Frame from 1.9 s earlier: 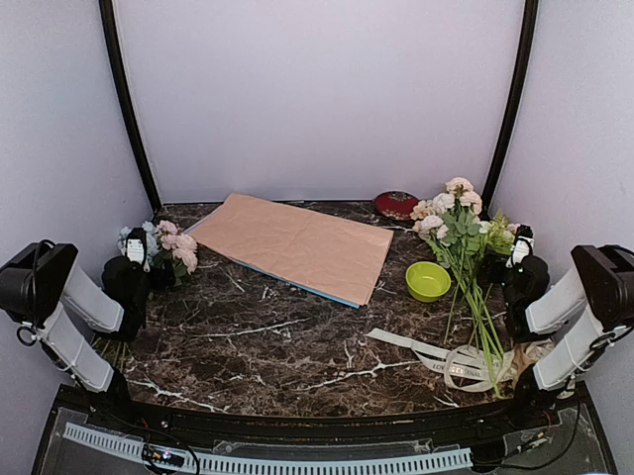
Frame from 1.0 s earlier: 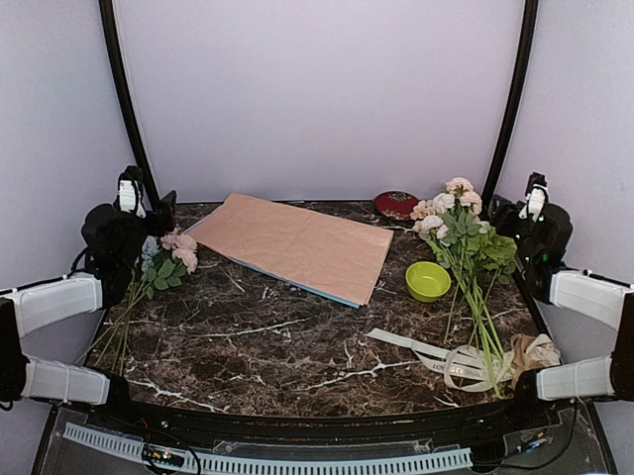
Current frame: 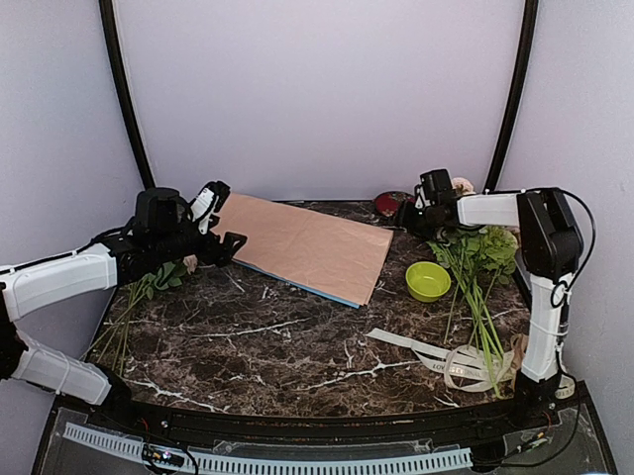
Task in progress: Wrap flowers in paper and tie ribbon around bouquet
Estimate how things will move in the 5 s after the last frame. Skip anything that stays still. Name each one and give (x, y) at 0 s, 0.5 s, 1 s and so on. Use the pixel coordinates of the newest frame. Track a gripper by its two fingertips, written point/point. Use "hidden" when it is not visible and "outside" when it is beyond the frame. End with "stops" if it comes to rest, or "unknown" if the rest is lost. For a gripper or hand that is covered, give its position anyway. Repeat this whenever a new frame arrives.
robot's left gripper: (220, 220)/(246, 240) (221, 219)/(247, 239) (223, 219)/(248, 239) (224, 221)/(250, 242) (225, 222)/(250, 242) (227, 224)/(252, 245) (229, 227)/(253, 247) (230, 227)/(254, 248) (230, 228)/(254, 249) stops
robot's right gripper: (389, 221)/(407, 230) (378, 224)/(394, 231) (379, 235)/(388, 238) (383, 226)/(383, 226) (374, 215)/(385, 219) (373, 228)/(386, 231) (384, 229)/(393, 233) (378, 233)/(384, 238) (373, 233)/(379, 238) (366, 231)/(370, 235) (360, 207)/(360, 207)

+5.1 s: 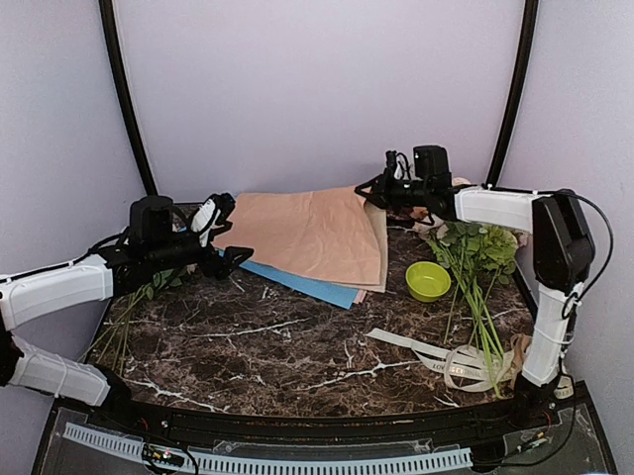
peach and cream wrapping paper: (302, 236) (325, 187) (332, 164) (346, 180) (351, 181) (334, 176) (294, 181) (263, 200) (264, 208) (254, 218) (249, 222)
robot's left gripper: (233, 226)/(253, 253) (261, 218)/(280, 272) (285, 207)/(319, 260) (292, 168)/(331, 226) (307, 178)/(335, 235) (296, 183)/(296, 184) (235, 118)/(235, 119) (250, 156)/(251, 157) (219, 156)/(220, 157) (227, 156)/(228, 157) (226, 161)/(226, 162)
robot's right gripper: (356, 191)/(356, 191) (318, 106)/(318, 106) (315, 41)/(315, 41) (304, 47)/(304, 47) (284, 73)/(285, 73) (282, 77)/(286, 76) (367, 112)/(406, 85) (343, 167)/(366, 141) (334, 204)/(339, 174) (334, 221)/(341, 188) (328, 237)/(332, 200)

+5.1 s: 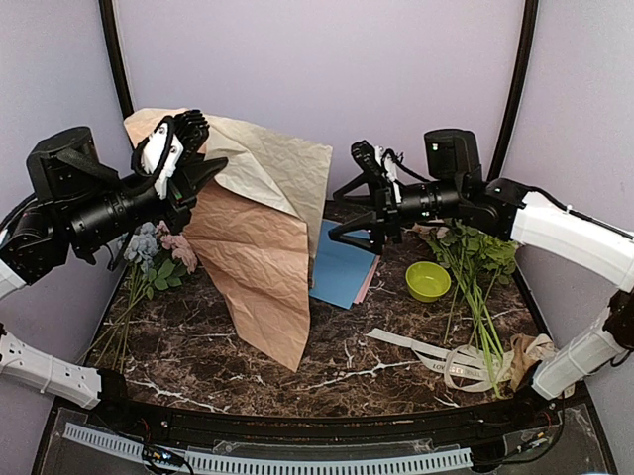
peach and cream wrapping paper: (248, 223) (248, 223) (265, 196) (282, 170) (295, 151) (322, 217) (319, 244) (303, 277) (287, 289) (273, 300) (275, 302)
robot's left gripper: (225, 159)/(226, 160) (219, 160)/(220, 161) (201, 164)/(202, 165) (160, 156)/(160, 157) (134, 117)/(134, 117) (190, 155)/(190, 156) (188, 209)/(188, 209) (186, 241)/(186, 241) (168, 255)/(168, 255) (155, 255)/(155, 255) (158, 256)/(162, 257)
robot's right gripper: (330, 237)/(333, 200) (310, 201)/(312, 192) (328, 160)/(328, 160) (404, 94)/(404, 94) (437, 64)/(437, 64) (404, 111)/(404, 111) (380, 137)/(380, 137) (345, 189)/(347, 188) (343, 203)/(359, 198) (333, 265)/(347, 260) (365, 287)/(380, 282)

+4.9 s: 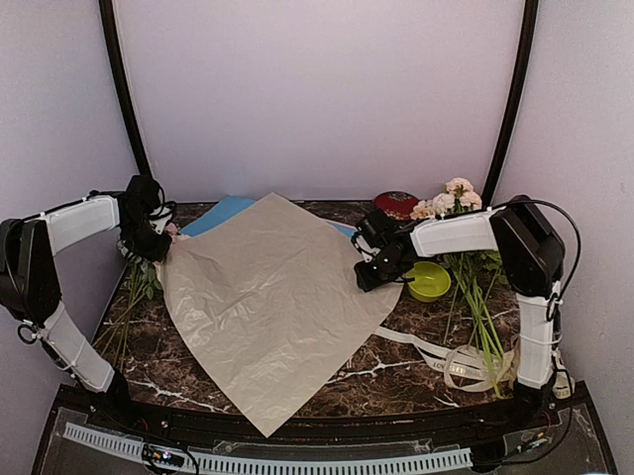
pale peach flower stem: (461, 242) (461, 242) (461, 242) (461, 242) (461, 242) (461, 242) (461, 242) (462, 241) (418, 190) (367, 141) (283, 168)
robot's left gripper: (160, 256)/(160, 256) (158, 236)/(183, 250) (154, 233)/(187, 254) (123, 223)/(153, 239) (210, 278)/(226, 287) (224, 250)/(250, 264) (228, 236)/(256, 251) (229, 235)/(256, 251) (230, 235)/(256, 251) (258, 243)/(272, 261) (279, 257)/(282, 263)
robot's right gripper: (361, 284)/(375, 279) (372, 295)/(387, 291) (384, 308)/(400, 303) (389, 312)/(404, 307) (376, 296)/(391, 292) (455, 249)/(466, 251) (459, 266)/(464, 267) (460, 267)/(461, 267) (472, 232)/(473, 232) (344, 192)/(345, 192) (263, 215)/(263, 215)

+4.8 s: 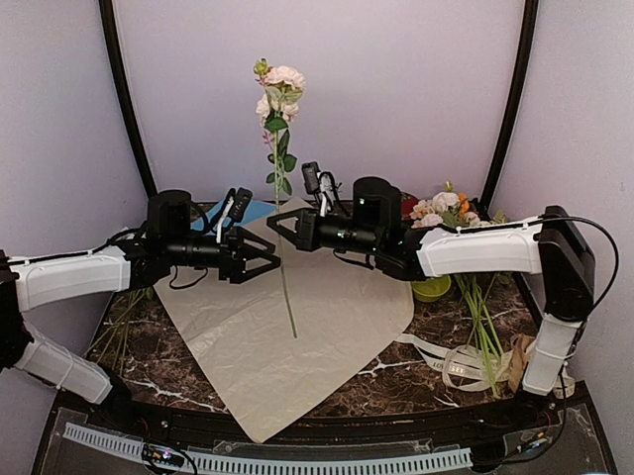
pale peach flower stem: (281, 168) (287, 167) (287, 218) (282, 235) (279, 251) stops
green and white flower bunch: (494, 251) (494, 251) (494, 251) (494, 251) (494, 251) (494, 251) (494, 251) (491, 244) (464, 195) (367, 196) (292, 240)
robot's left gripper: (275, 250)/(279, 263) (282, 258)/(282, 259) (282, 275)/(283, 274) (274, 288)/(277, 287) (256, 278)/(273, 276) (253, 268)/(270, 268) (253, 267)/(270, 268) (253, 266)/(270, 267) (252, 265)/(269, 267) (248, 262)/(265, 263) (247, 261)/(264, 263)
robot's right gripper: (270, 221)/(271, 221) (262, 215)/(264, 215) (349, 199)/(370, 200) (434, 212)/(455, 213) (465, 253)/(483, 256) (472, 268)/(484, 270) (478, 266)/(480, 266) (483, 261)/(484, 261) (507, 207)/(507, 207) (340, 227)/(341, 227) (290, 263)/(290, 263)

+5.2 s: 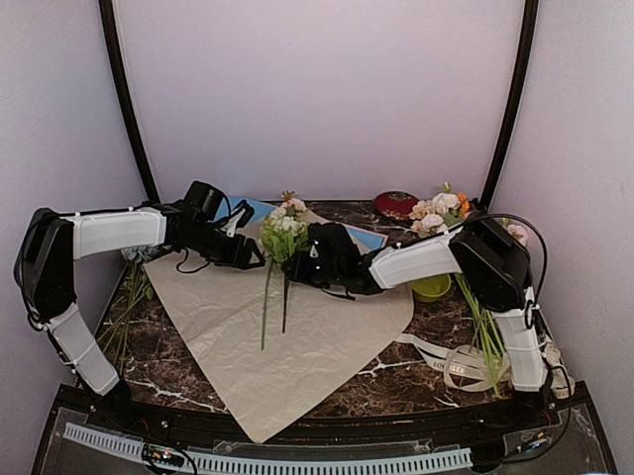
pink flower stem: (501, 269) (501, 269) (509, 256) (529, 221) (549, 186) (472, 193) (341, 225) (256, 254) (259, 272) (263, 277) (263, 277)
robot's left gripper: (247, 261)/(264, 263) (245, 262)/(263, 265) (243, 258)/(261, 261) (243, 258)/(260, 261) (243, 258)/(260, 261) (242, 258)/(260, 261) (221, 242)/(240, 244) stops
robot's right gripper: (283, 267)/(296, 271) (395, 204)/(421, 208) (488, 267)/(507, 275) (496, 280)/(497, 281) (537, 224)/(538, 224) (472, 154)/(473, 154) (265, 217)/(266, 217) (251, 267)/(252, 268) (254, 261)/(264, 263) (411, 202)/(422, 205) (470, 254)/(475, 254)

